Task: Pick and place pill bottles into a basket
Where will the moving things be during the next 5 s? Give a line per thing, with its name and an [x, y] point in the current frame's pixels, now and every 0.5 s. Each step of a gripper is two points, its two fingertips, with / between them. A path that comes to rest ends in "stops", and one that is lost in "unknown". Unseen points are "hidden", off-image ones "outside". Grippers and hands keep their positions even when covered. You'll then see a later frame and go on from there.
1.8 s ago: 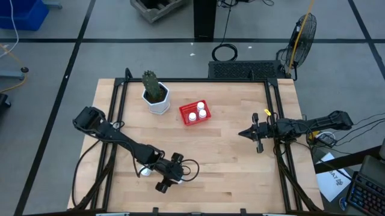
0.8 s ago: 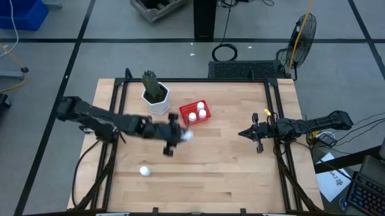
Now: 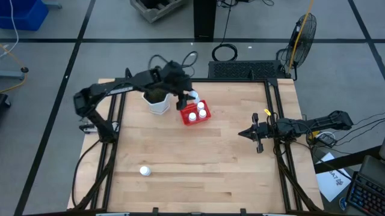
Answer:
white pill bottle: [194, 97] [193, 102] [193, 106] stops
robot's left gripper: [194, 92]/[195, 98] [194, 97]/[194, 102] [194, 101]/[194, 107] [193, 106]/[193, 111] [194, 106]/[194, 112] [193, 105]/[193, 111] [194, 107]/[195, 114] [194, 106]/[195, 113] [194, 104]/[196, 115] [196, 101]/[197, 112] [193, 112]/[191, 122]

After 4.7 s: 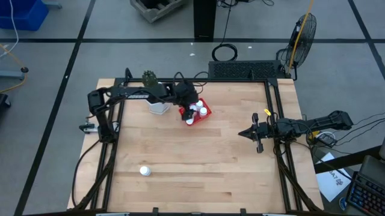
robot's left gripper: [195, 100]/[195, 112] [192, 119]/[189, 131] [188, 120]/[186, 131] [188, 118]/[186, 129] [182, 116]/[181, 126] [182, 102]/[183, 113] [188, 107]/[187, 118] [188, 112]/[187, 122] [191, 110]/[189, 119] [192, 111]/[190, 120] [192, 114]/[191, 123]

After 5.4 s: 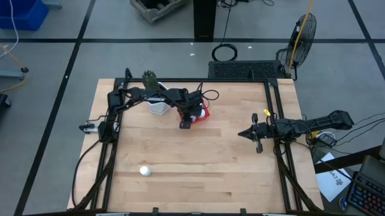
white pill bottle: [191, 116] [193, 115] [200, 115] [209, 121] [216, 123] stops
robot's left gripper: [192, 115]/[191, 121] [193, 113]/[192, 119] [201, 115]/[200, 121] [212, 127]/[210, 134] [219, 118]/[218, 125] [221, 117]/[222, 124] [217, 120]/[217, 127] [219, 121]/[219, 128] [220, 122]/[220, 128] [217, 117]/[218, 131] [210, 124]/[211, 137]
robot's right gripper: [239, 135]/[239, 135] [239, 135]/[239, 135] [239, 135]/[239, 135] [243, 125]/[243, 125] [237, 124]/[237, 119] [222, 128]/[224, 117] [220, 127]/[222, 117] [219, 128]/[221, 118] [219, 127]/[220, 121] [219, 127]/[220, 121] [220, 123]/[222, 117]

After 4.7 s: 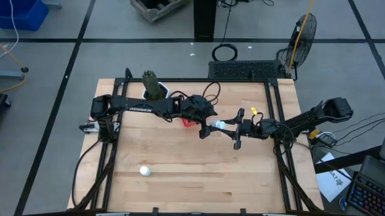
white pill bottle: [218, 124] [219, 122] [215, 121] [208, 118] [199, 115] [193, 114] stops
robot's left gripper: [215, 117]/[217, 132] [207, 124]/[207, 136] [203, 129]/[203, 139] [188, 117]/[188, 128] [178, 115]/[178, 126] [178, 116]/[178, 127] [178, 116]/[178, 127] [178, 116]/[178, 127] [178, 117]/[178, 127] [178, 118]/[178, 128] [170, 129]/[172, 137]
robot's right gripper: [220, 126]/[221, 120] [221, 123]/[222, 117] [217, 124]/[218, 118] [205, 120]/[207, 114] [191, 114]/[192, 109] [191, 114]/[193, 109] [192, 115]/[194, 110] [192, 115]/[194, 110] [191, 116]/[194, 109] [191, 118]/[193, 109] [202, 134]/[203, 125]

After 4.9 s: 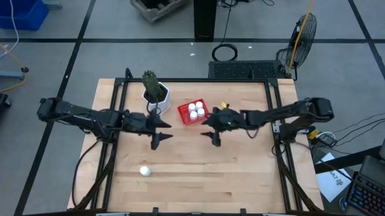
white pill bottle: [145, 171] [145, 171] [145, 171] [145, 171] [145, 171] [145, 171] [147, 170] [157, 165] [166, 160] [180, 140] [183, 111]
robot's left gripper: [172, 126]/[173, 135] [163, 144]/[163, 153] [150, 159]/[150, 169] [144, 163]/[145, 173] [145, 164]/[146, 175] [145, 166]/[146, 176] [145, 166]/[146, 176] [146, 168]/[146, 174] [161, 162]/[161, 169] [180, 138]/[181, 145] [182, 104]/[184, 110]
robot's right gripper: [199, 131]/[200, 122] [222, 139]/[222, 137] [235, 141]/[235, 141] [236, 145]/[236, 144] [237, 148]/[236, 148] stops

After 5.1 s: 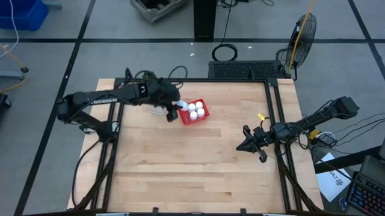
white pill bottle: [182, 106] [184, 111] stops
robot's left gripper: [181, 101]/[182, 107] [184, 107]/[186, 112] [186, 111]/[187, 117] [184, 107]/[186, 114] [178, 123]/[178, 126] [162, 137]/[161, 138] [147, 133]/[147, 135] stops
robot's right gripper: [237, 149]/[237, 149] [237, 149]/[237, 149] [237, 149]/[237, 149] [237, 149]/[237, 149] [237, 149]/[237, 149] [238, 148]/[238, 148] [246, 149]/[246, 149] [245, 145]/[245, 145] [241, 144]/[241, 144] stops

